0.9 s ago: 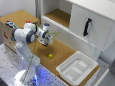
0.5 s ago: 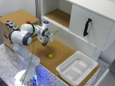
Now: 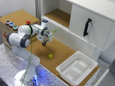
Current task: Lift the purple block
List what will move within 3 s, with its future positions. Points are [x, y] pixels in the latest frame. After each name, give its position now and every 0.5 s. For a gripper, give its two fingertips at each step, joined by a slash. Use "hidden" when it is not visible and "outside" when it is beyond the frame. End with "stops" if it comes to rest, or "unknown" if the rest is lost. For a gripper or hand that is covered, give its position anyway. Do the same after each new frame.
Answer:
gripper: [47, 40]/[46, 39] [49, 41]/[44, 38] [49, 41]/[44, 38] [47, 41]/[42, 39] [47, 43]/[43, 40] [47, 43]/[44, 41] [46, 43]/[44, 42]

